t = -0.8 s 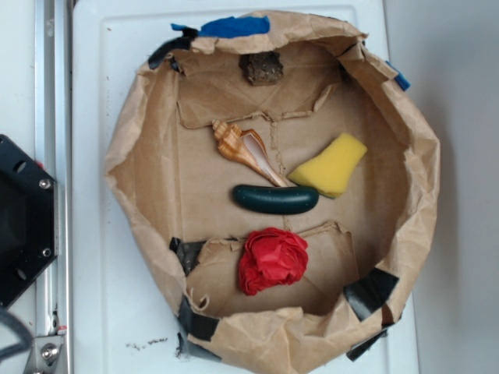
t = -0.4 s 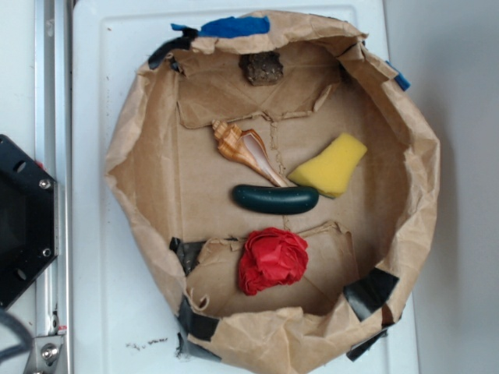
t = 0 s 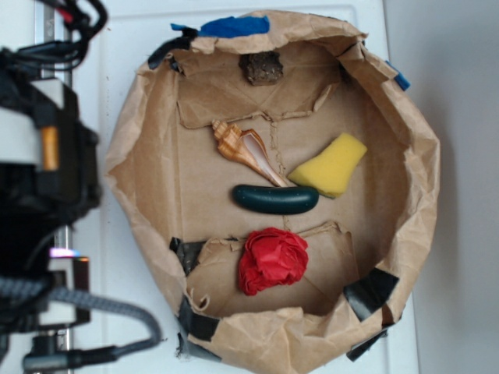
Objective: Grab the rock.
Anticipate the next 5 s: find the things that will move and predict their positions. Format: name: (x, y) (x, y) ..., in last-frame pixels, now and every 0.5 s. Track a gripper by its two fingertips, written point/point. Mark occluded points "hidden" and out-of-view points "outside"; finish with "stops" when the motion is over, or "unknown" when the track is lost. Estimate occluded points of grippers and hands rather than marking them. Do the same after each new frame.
black robot gripper: (51, 144)/(51, 234) (140, 144)/(138, 232) (230, 144)/(226, 230) (242, 138)/(238, 221) (261, 108)/(260, 184) (275, 88)/(275, 160) (287, 83)/(287, 152) (281, 77)/(289, 140) (261, 75)/(275, 137) (249, 73)/(270, 134) (249, 69)/(276, 120)

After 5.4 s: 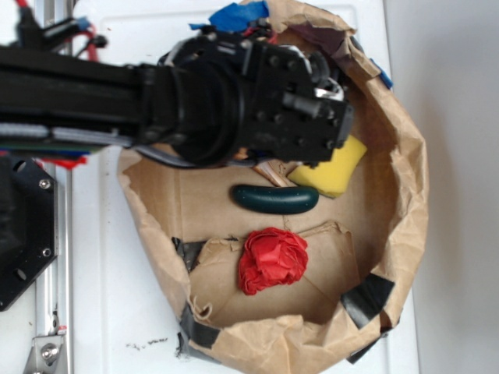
black robot gripper: (249, 66)/(281, 109) (254, 64)/(290, 104) (260, 62)/(299, 100) (268, 62)/(307, 98) (260, 62)/(298, 92) (248, 63)/(283, 90) (246, 66)/(281, 90) (248, 66)/(281, 87) (226, 74)/(257, 94) (193, 113)/(224, 134) (181, 164)/(213, 185)

